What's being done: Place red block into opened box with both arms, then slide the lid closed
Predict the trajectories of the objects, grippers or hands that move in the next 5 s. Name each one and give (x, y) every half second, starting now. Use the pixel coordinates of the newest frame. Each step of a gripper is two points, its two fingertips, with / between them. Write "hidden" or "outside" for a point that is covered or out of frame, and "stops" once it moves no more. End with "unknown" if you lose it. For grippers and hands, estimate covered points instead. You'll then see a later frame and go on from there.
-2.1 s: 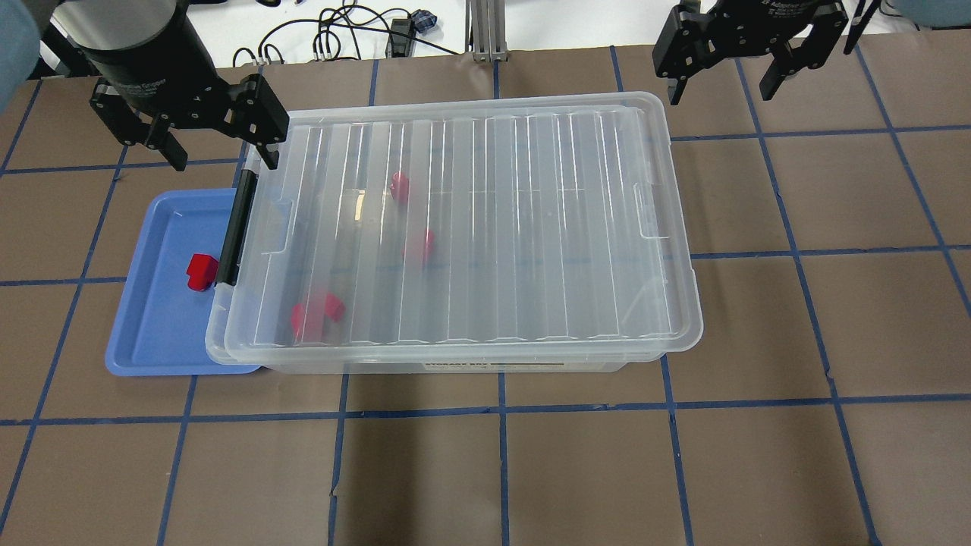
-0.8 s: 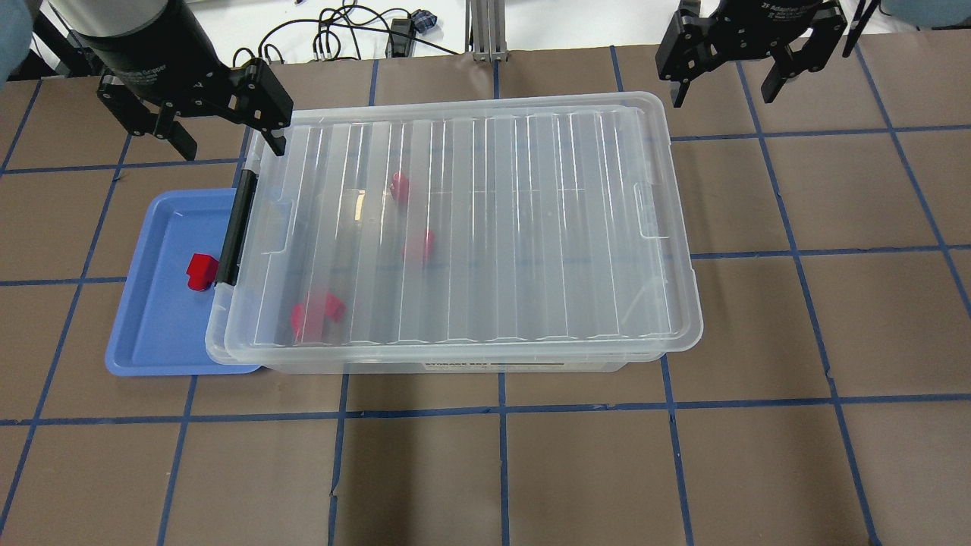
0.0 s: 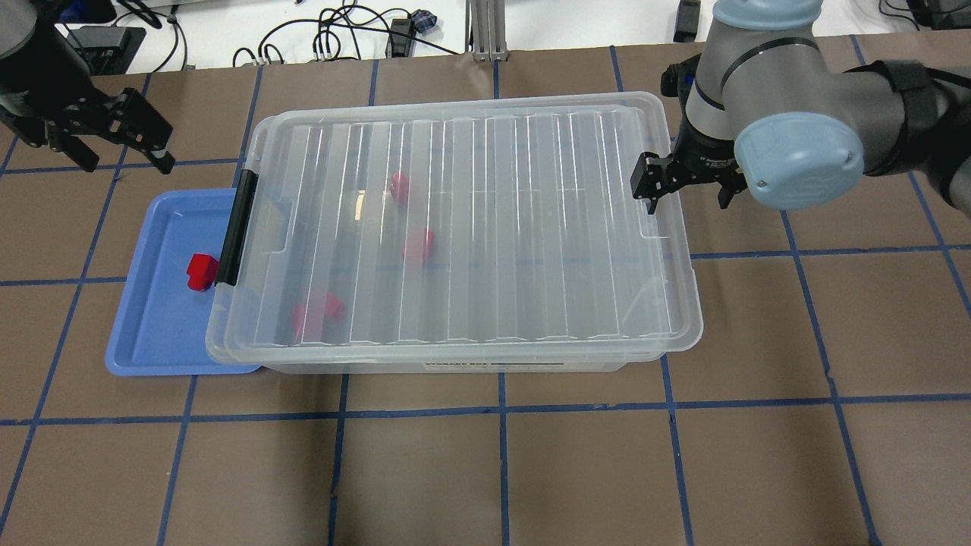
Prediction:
red block: (200, 271) (200, 271) (200, 271) (200, 271) (199, 271) (197, 271) (169, 223) (167, 168) (247, 160) (295, 189) (312, 218)
clear plastic lid: (461, 226) (467, 226) (497, 224) (530, 223) (560, 221) (582, 220) (598, 219) (607, 218) stops
robot's left gripper: (90, 171)/(159, 174) (94, 217)/(148, 224) (139, 249)/(186, 259) (164, 262)/(209, 266) (175, 269)/(216, 269) (186, 264)/(203, 264) (142, 215)/(161, 215) (152, 158)/(174, 159) (252, 155)/(276, 154) (290, 185)/(313, 184) (310, 222)/(331, 220)
robot's right gripper: (653, 208)/(719, 203) (665, 206)/(731, 203) (706, 200)/(773, 198) (747, 197)/(816, 192) (781, 196)/(850, 188) (794, 194)/(863, 185) (805, 195)/(874, 187) (809, 183)/(879, 174) (808, 144)/(884, 134) (721, 141)/(802, 139) (696, 152)/(776, 154)

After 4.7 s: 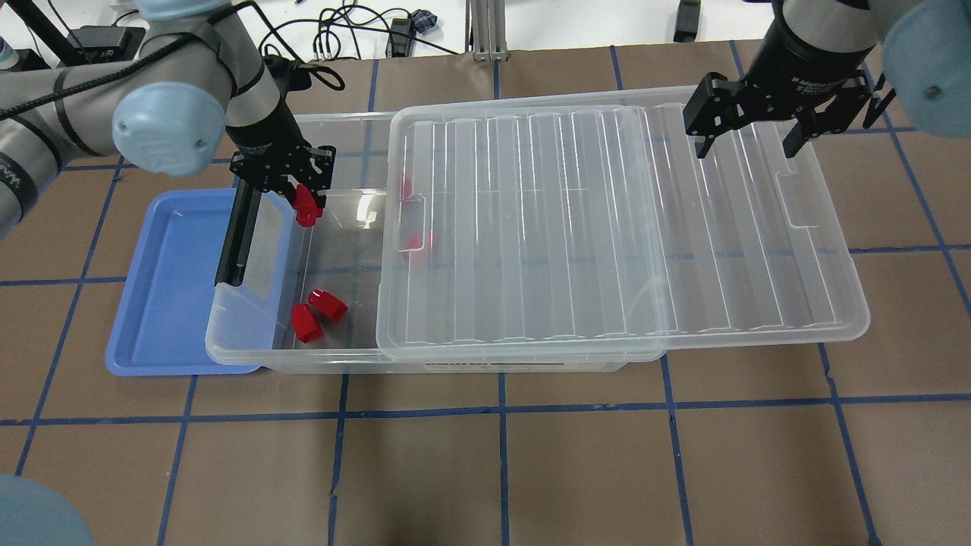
red block: (306, 206) (317, 228) (328, 250) (337, 260) stops
clear plastic lid: (607, 218) (607, 218) (607, 218) (607, 218) (607, 218) (607, 218) (607, 218) (607, 218) (604, 218) (586, 218) (547, 216)
robot's left gripper: (299, 204)/(321, 202) (313, 235)/(334, 234) (322, 249)/(342, 247) (316, 244)/(350, 242) (282, 203)/(340, 198) (251, 176)/(317, 172) (213, 144)/(288, 140) stops
robot's right gripper: (702, 150)/(783, 150) (688, 152)/(767, 155) (686, 154)/(765, 158) (687, 153)/(767, 157) (694, 150)/(773, 153) (766, 135)/(846, 142) (882, 160)/(959, 163) (854, 206)/(921, 208) (838, 216)/(903, 219) (811, 211)/(874, 212) (768, 204)/(831, 203)

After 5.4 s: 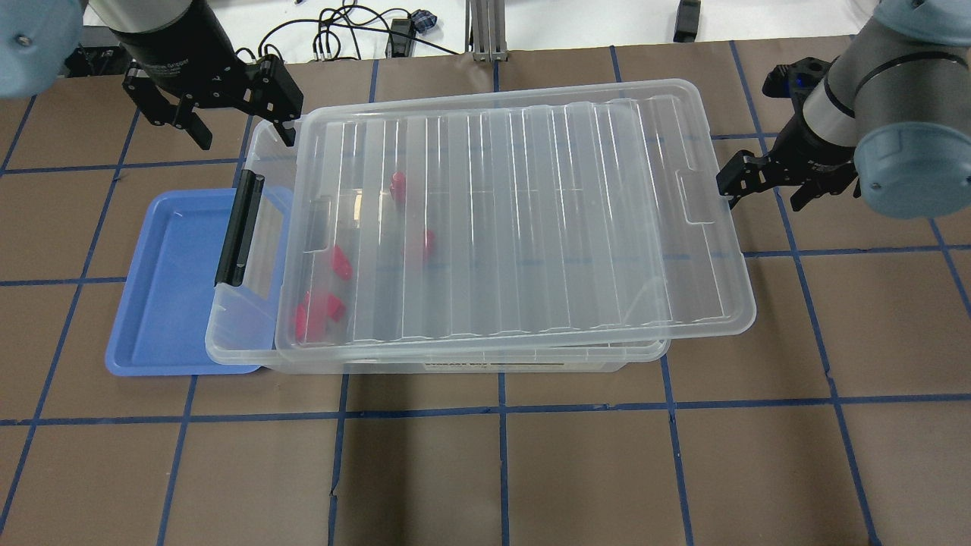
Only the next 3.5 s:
clear plastic lid: (505, 215) (490, 216) (476, 219) (467, 224) stops
robot's right gripper: (729, 203)/(792, 204) (706, 204)/(770, 206) (698, 204)/(761, 205) (697, 195)/(762, 194) (710, 140)/(789, 136) (665, 137)/(749, 136) stops

